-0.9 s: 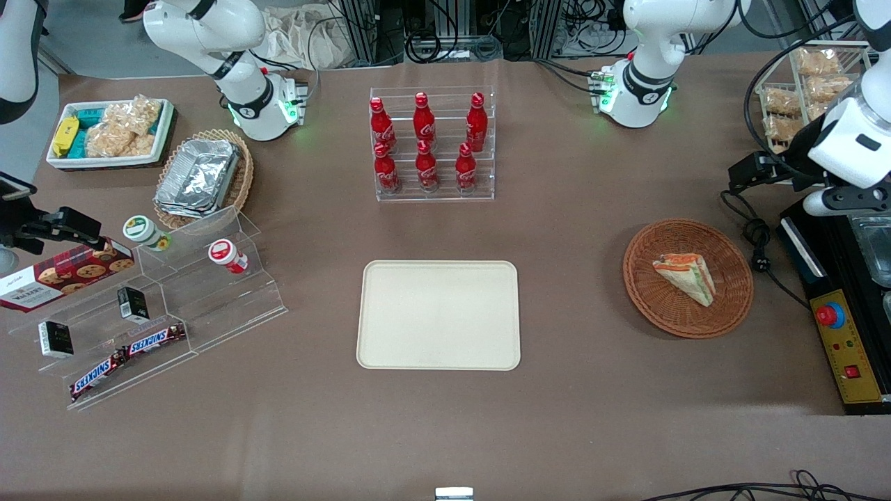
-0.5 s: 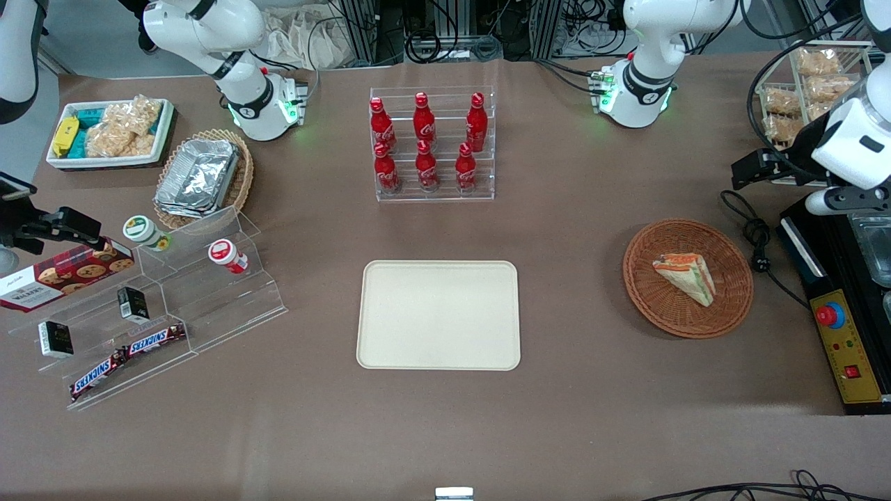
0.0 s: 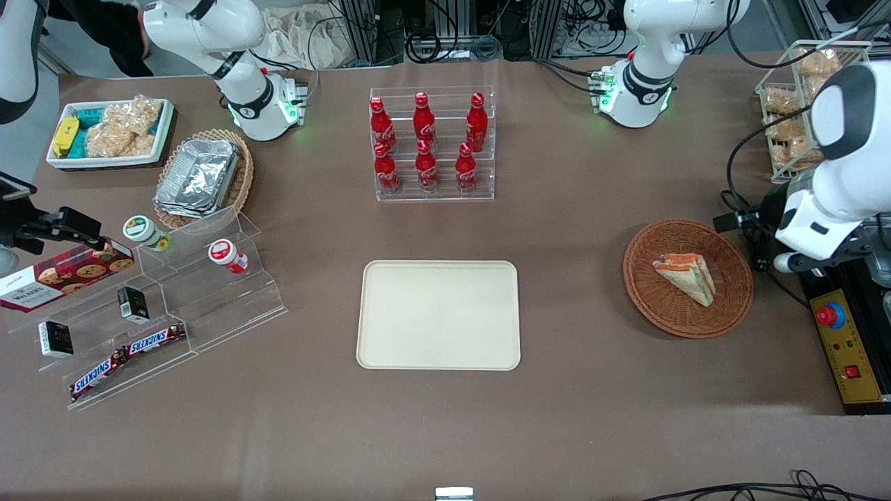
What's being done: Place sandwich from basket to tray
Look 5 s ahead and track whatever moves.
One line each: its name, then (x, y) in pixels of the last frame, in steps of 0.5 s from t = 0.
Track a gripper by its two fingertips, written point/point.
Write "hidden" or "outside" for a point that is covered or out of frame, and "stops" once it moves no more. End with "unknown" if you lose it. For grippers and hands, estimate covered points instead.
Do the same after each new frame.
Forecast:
triangular sandwich: (688, 276) (688, 276) (688, 276) (683, 277) (623, 274) (555, 283) (517, 306) (501, 310) (496, 304) stops
gripper: (718, 232)/(762, 221) (690, 261)/(721, 244) (676, 285)/(698, 261) (679, 281)/(689, 271) (655, 263)/(663, 258) (541, 265)/(549, 264) (507, 287)/(513, 287) (487, 292)/(502, 293) (487, 297)/(525, 296) (553, 278)/(598, 271) (671, 242)/(720, 236)

